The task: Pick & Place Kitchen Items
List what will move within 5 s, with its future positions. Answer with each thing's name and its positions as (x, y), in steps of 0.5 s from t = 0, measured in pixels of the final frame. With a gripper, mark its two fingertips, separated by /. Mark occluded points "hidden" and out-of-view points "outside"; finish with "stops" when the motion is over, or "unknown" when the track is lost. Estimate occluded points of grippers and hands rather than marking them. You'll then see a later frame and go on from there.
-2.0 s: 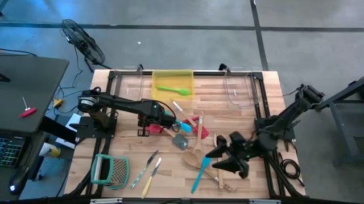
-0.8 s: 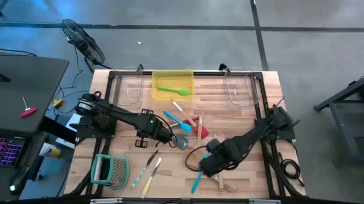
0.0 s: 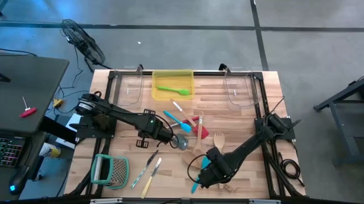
wooden fork: (220, 159) (220, 159) (220, 159) (217, 159) (215, 160) (215, 160) (216, 156) (214, 143) (210, 126) (206, 109) (199, 107)
robot's left gripper: (146, 126)/(145, 129) (146, 127)/(146, 130) (146, 127)/(146, 130) (147, 127)/(146, 130) (147, 127)/(146, 130) (147, 127)/(146, 130) (147, 127)/(146, 130) (149, 123)/(148, 126) (159, 113)/(159, 117) (166, 114)/(165, 119) (175, 118)/(174, 124)
robot's right gripper: (216, 167)/(224, 163) (217, 167)/(225, 163) (216, 169)/(224, 165) (216, 170)/(224, 166) (217, 170)/(221, 168) (218, 168)/(220, 167) (219, 164)/(221, 163) (222, 154)/(225, 153) (207, 129)/(209, 127) (206, 112)/(209, 110) (199, 112)/(202, 109)

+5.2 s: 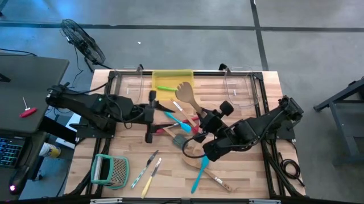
wooden fork: (196, 107) (190, 110) (188, 110) (185, 109) (185, 109) (186, 111) (187, 115) (180, 110) (164, 97) (143, 82) (132, 63)
robot's left gripper: (176, 112)/(175, 124) (188, 114)/(187, 130) (186, 112)/(186, 127) (184, 104)/(187, 120) (188, 103)/(189, 118) (192, 104)/(193, 119) (193, 111)/(193, 113) (191, 108)/(191, 109) (170, 91)/(170, 92) (148, 73)/(149, 74) (137, 60)/(138, 60)
robot's right gripper: (198, 111)/(201, 108) (191, 113)/(194, 109) (190, 113)/(193, 110) (189, 113)/(191, 110) (188, 112)/(190, 109) (186, 114)/(188, 111) (187, 115)/(190, 110) (193, 122)/(196, 117) (206, 127)/(208, 122) (207, 119)/(210, 114) (209, 116)/(211, 112)

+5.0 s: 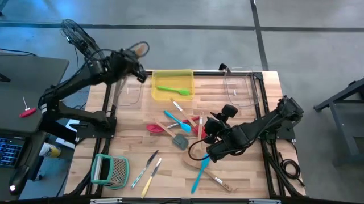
wooden fork: (133, 63) (132, 67) (131, 71) (130, 75) (131, 79) (131, 83) (132, 86) stops
robot's left gripper: (138, 61)/(139, 61) (130, 62)/(131, 62) (133, 69)/(134, 70) (133, 67)/(134, 67) (132, 71)/(132, 71) (133, 78)/(133, 78) (133, 79)/(133, 80) (131, 79)/(135, 81) (130, 80)/(137, 84) (134, 78)/(140, 82) (143, 88)/(145, 92)
robot's right gripper: (209, 116)/(211, 112) (211, 119)/(213, 116) (213, 123)/(215, 119) (213, 123)/(215, 119) (213, 123)/(215, 119) (213, 122)/(215, 118) (212, 119)/(215, 116) stops

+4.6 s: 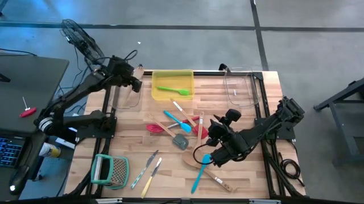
robot's left gripper: (136, 78)/(142, 82) (144, 91)/(145, 95) (139, 103)/(140, 108) (135, 141)/(138, 146) (133, 155)/(138, 160) (137, 157)/(142, 162) (140, 164)/(145, 169) (141, 168)/(146, 173) (140, 169)/(145, 174) (139, 169)/(145, 173) (139, 169)/(143, 172)
robot's right gripper: (212, 118)/(214, 114) (212, 118)/(214, 115) (211, 115)/(213, 112) (208, 119)/(211, 115) (204, 127)/(207, 123) (203, 130)/(206, 126) (202, 135)/(204, 131) (200, 137)/(202, 133) (200, 140)/(202, 136) stops

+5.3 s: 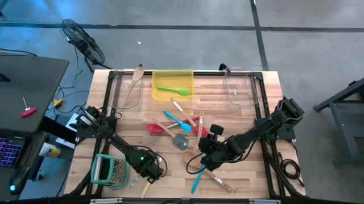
knife with teal patterned handle: (144, 169) (145, 168) (146, 163) (149, 159) (166, 140) (181, 131) (188, 136) (189, 136) (190, 136) (193, 137) (198, 137)
robot's left gripper: (140, 170)/(141, 171) (141, 168)/(141, 168) (143, 165)/(143, 165) (144, 162)/(145, 162) (167, 137)/(167, 138) (186, 129)/(186, 129) (192, 134)/(192, 135) (193, 135)/(193, 135) (193, 136)/(193, 136) (193, 136)/(193, 138) (194, 136)/(196, 144)
robot's right gripper: (200, 142)/(202, 138) (200, 142)/(202, 138) (201, 143)/(202, 139) (202, 146)/(203, 142) (196, 149)/(198, 145) (187, 146)/(189, 142) (186, 143)/(189, 138) (182, 139)/(185, 134) (181, 137)/(183, 132) (184, 135)/(185, 133) (188, 135)/(189, 134)

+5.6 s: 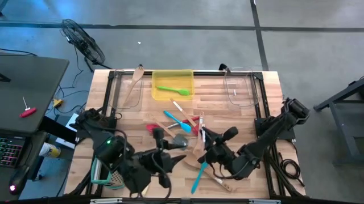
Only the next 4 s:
knife with teal patterned handle: (204, 138) (219, 95) (225, 67) (228, 69) (231, 76) (235, 82) (237, 85) (239, 87) (239, 87)
robot's left gripper: (186, 145)/(187, 153) (172, 119)/(174, 126) (170, 94)/(173, 101) (165, 69)/(168, 75) (160, 68)/(163, 73) (162, 72)/(165, 77) (164, 75)/(167, 80) stops
robot's right gripper: (201, 129)/(202, 127) (213, 85)/(215, 84) (222, 67)/(224, 66) (233, 65)/(234, 64) (238, 84)/(239, 83) (242, 95)/(243, 94) (243, 100)/(244, 100) (244, 101)/(245, 100) (248, 102)/(249, 101)

